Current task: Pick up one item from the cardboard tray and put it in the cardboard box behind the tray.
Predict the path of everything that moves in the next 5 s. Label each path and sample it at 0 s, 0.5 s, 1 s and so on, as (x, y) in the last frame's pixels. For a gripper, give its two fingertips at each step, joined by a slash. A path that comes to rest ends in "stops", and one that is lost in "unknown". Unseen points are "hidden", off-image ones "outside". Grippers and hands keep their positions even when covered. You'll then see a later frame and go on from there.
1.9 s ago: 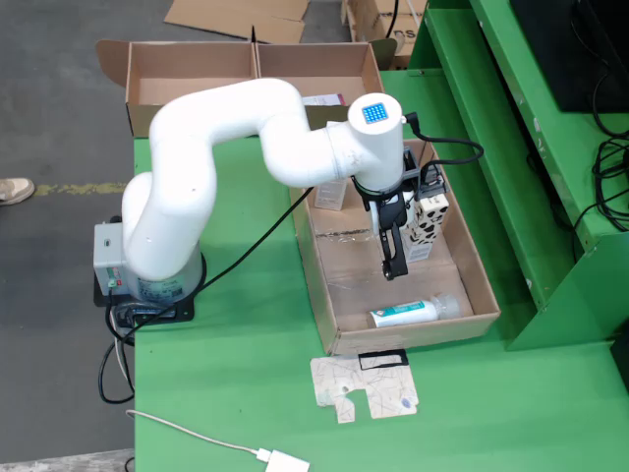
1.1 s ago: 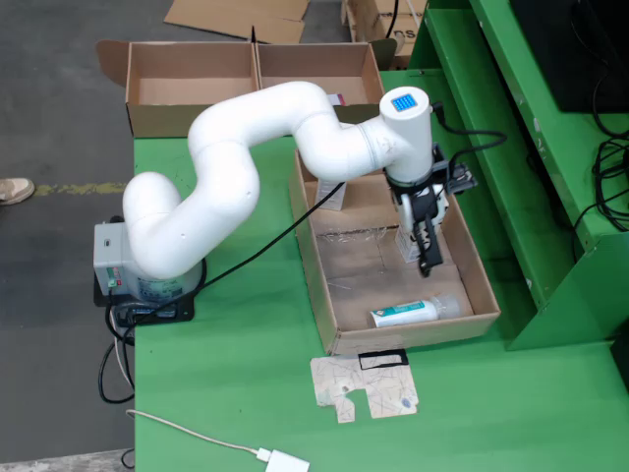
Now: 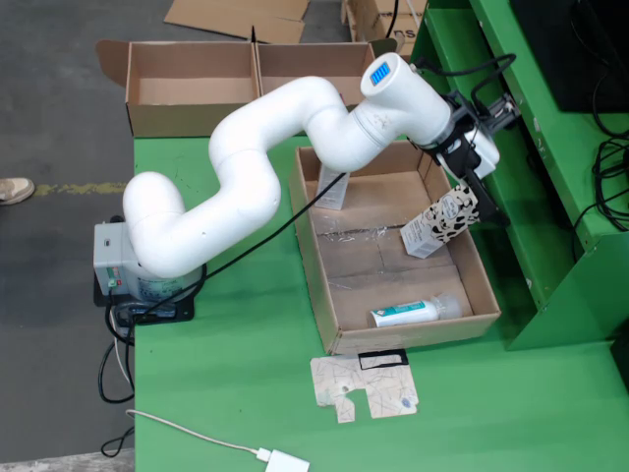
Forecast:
black robot gripper: (504, 224)/(491, 184) (510, 218)/(497, 177) (490, 230)/(478, 188) (463, 254)/(454, 212) (441, 278)/(434, 235) (429, 288)/(423, 244) (448, 265)/(439, 221) (443, 270)/(435, 227) (420, 289)/(414, 246) (402, 305)/(397, 263) (403, 313)/(399, 271)

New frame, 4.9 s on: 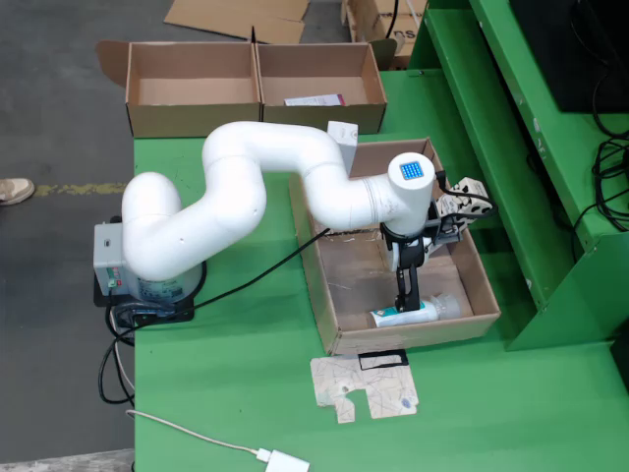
white and teal bottle: (416, 312) (415, 313) (416, 314) (417, 316) (417, 317) (406, 298) (411, 307) (411, 307) (411, 307) (410, 304) (407, 293)
black robot gripper: (402, 311)/(398, 268) (405, 323)/(401, 280) (408, 325)/(404, 283) (411, 328)/(407, 285) (410, 329)/(406, 286) (403, 328)/(400, 286) (400, 329)/(397, 287) (400, 329)/(397, 287) (400, 329)/(397, 287) (398, 329)/(396, 287) (396, 317)/(395, 282)

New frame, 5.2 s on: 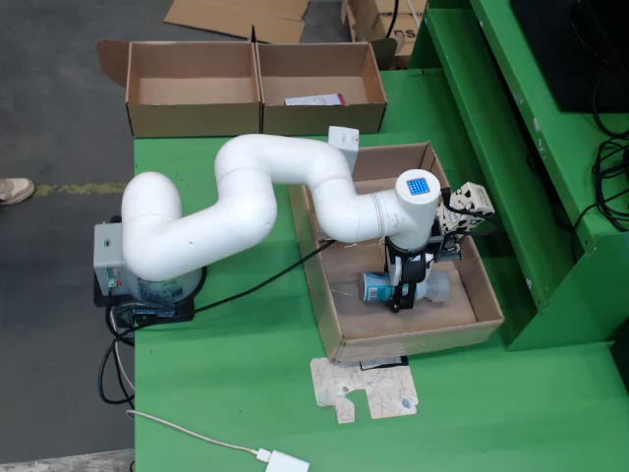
white and teal bottle: (405, 287) (405, 287) (406, 287) (407, 287) (423, 270) (411, 266) (390, 260) (388, 240) (392, 220) (393, 205) (393, 190)
black robot gripper: (396, 310)/(395, 278) (396, 311)/(395, 279) (397, 310)/(396, 279) (398, 310)/(396, 278) (413, 295)/(409, 264) (401, 291)/(397, 260) (380, 285)/(377, 253) (379, 266)/(374, 234) (383, 247)/(377, 215) (383, 233)/(377, 200) (383, 218)/(376, 186)

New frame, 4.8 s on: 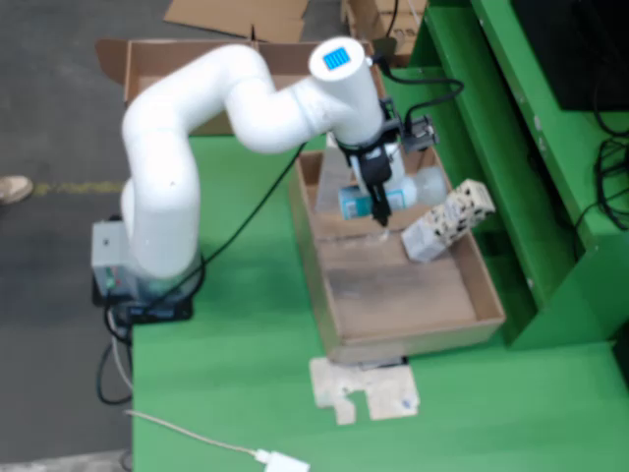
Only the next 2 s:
white and teal bottle: (393, 195) (393, 183) (401, 162) (391, 141) (380, 124)
black robot gripper: (383, 223)/(376, 191) (383, 211)/(376, 180) (393, 194)/(383, 162) (387, 172)/(376, 142) (380, 155)/(368, 126)

